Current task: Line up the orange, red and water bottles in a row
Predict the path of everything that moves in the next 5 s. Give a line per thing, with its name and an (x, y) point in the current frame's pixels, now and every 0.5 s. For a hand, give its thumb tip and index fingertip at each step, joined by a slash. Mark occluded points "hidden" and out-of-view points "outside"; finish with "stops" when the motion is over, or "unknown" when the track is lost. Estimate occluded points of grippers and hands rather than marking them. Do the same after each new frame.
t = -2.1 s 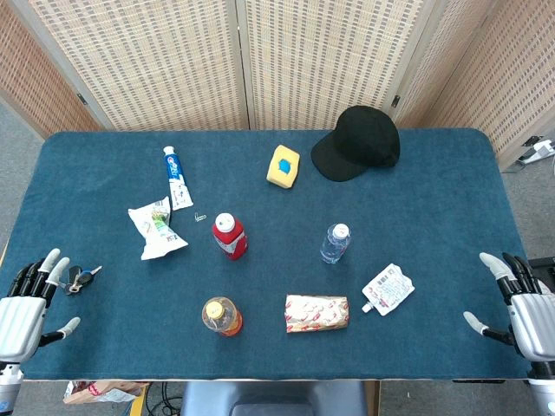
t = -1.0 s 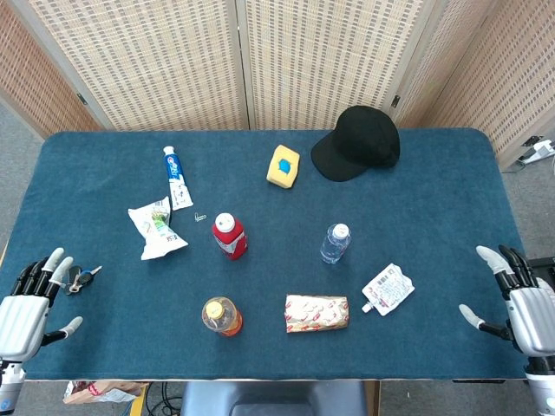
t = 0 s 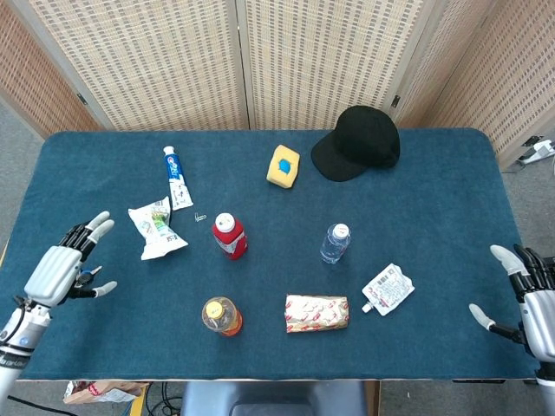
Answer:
red bottle with white cap: (230, 237) (230, 237) (230, 237) (230, 237) (230, 237) (230, 237) (233, 235) (247, 233) (260, 240) (260, 243) (260, 245)
left robot hand: (115, 283)/(113, 222) (149, 259)/(153, 199) (180, 252)/(187, 194) (209, 252)/(217, 197) (224, 252)/(232, 198) (233, 253)/(242, 210) (239, 251)/(246, 215) (253, 250)/(260, 214) (266, 257)/(275, 221) (262, 258)/(271, 206) (234, 250)/(242, 192)
right robot hand: (471, 305)/(492, 247) (469, 305)/(489, 246) (469, 304)/(489, 245) (470, 303)/(491, 244) (473, 302)/(494, 244) (477, 302)/(499, 244) (479, 302)/(502, 244) (483, 303)/(508, 245) (489, 305)/(517, 247) (491, 306)/(519, 248) (488, 304)/(514, 246)

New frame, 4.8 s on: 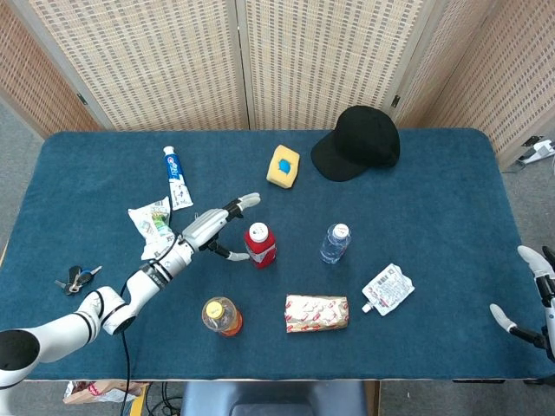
orange drink bottle with yellow cap: (222, 316) (222, 316) (222, 316) (222, 316) (222, 316) (222, 316) (222, 316) (222, 316) (222, 315) (216, 307) (202, 279)
left robot hand: (250, 256)/(259, 199) (211, 243)/(216, 181) (173, 250)/(179, 188) (147, 274)/(154, 212) (147, 311)/(162, 249) (176, 331)/(198, 270) (201, 345)/(229, 285) (219, 342)/(246, 287) (230, 334)/(250, 298) (226, 324)/(240, 289) (217, 292)/(228, 256)
right robot hand: (492, 305)/(519, 247) (481, 303)/(505, 245) (473, 298)/(494, 240) (459, 299)/(480, 236) (451, 302)/(469, 237) (456, 302)/(476, 238) (466, 304)/(490, 240) (472, 303)/(497, 239) stops

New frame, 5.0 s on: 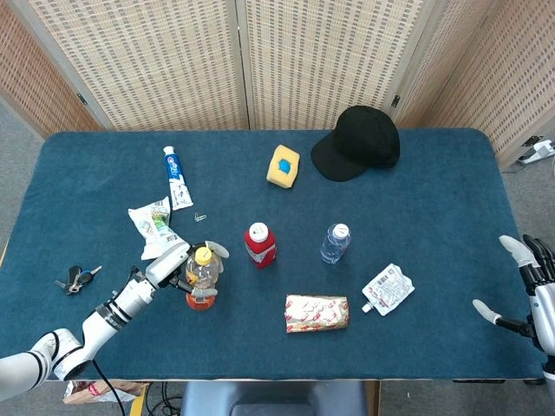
orange drink bottle with yellow cap: (202, 279) (206, 257) (211, 243) (208, 241) (203, 244) (200, 247) stops
left robot hand: (217, 292)/(228, 256) (222, 268)/(229, 232) (227, 250)/(231, 217) (224, 249)/(226, 202) (218, 253)/(217, 200) (213, 259)/(212, 205) (213, 263)/(215, 208) (205, 260)/(205, 201) (182, 249)/(181, 185) (152, 240)/(143, 174) (108, 239)/(85, 178)
right robot hand: (474, 301)/(500, 237) (475, 302)/(503, 237) (479, 302)/(507, 238) (481, 303)/(510, 240) (482, 304)/(512, 241) (483, 305)/(512, 241) (484, 306)/(514, 242) (483, 306)/(512, 242) (478, 307)/(503, 242) (470, 308)/(490, 243) (456, 309)/(469, 245)

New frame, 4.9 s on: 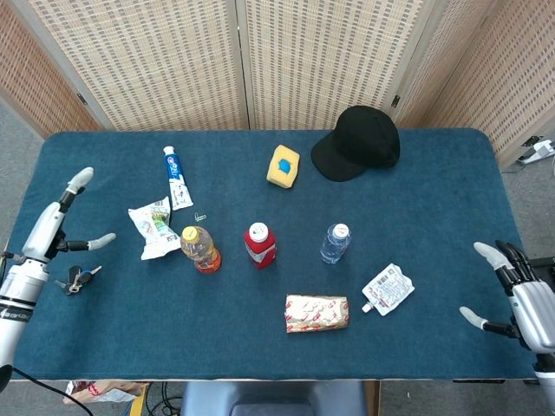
clear water bottle: (336, 244) (336, 244) (336, 244) (336, 244) (336, 244) (336, 244) (329, 239) (318, 239) (309, 244) stops
left robot hand: (114, 236)/(92, 173) (82, 252)/(55, 194) (76, 277)/(54, 220) (77, 286)/(54, 227) (71, 287)/(47, 228) (68, 285)/(42, 227) (67, 284)/(39, 226) (65, 284)/(36, 225) stops
right robot hand: (460, 309)/(475, 244) (439, 312)/(444, 249) (426, 313)/(429, 251) (408, 291)/(414, 231) (363, 274)/(363, 223) (332, 263)/(330, 218) (322, 250)/(319, 221) (310, 246)/(306, 227) (300, 251)/(296, 232) (302, 250)/(296, 223) (312, 247)/(306, 205)

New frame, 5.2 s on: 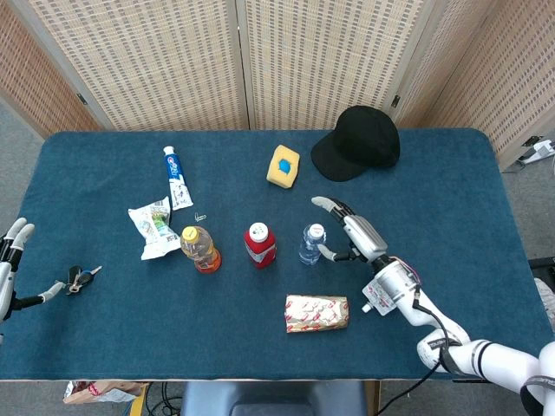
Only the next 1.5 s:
left robot hand: (62, 283)/(33, 225) (64, 285)/(38, 228) (80, 295)/(59, 237) (89, 302)/(69, 244)
right robot hand: (318, 245)/(312, 200) (397, 240)/(400, 191) (463, 276)/(470, 229) (460, 302)/(463, 257)

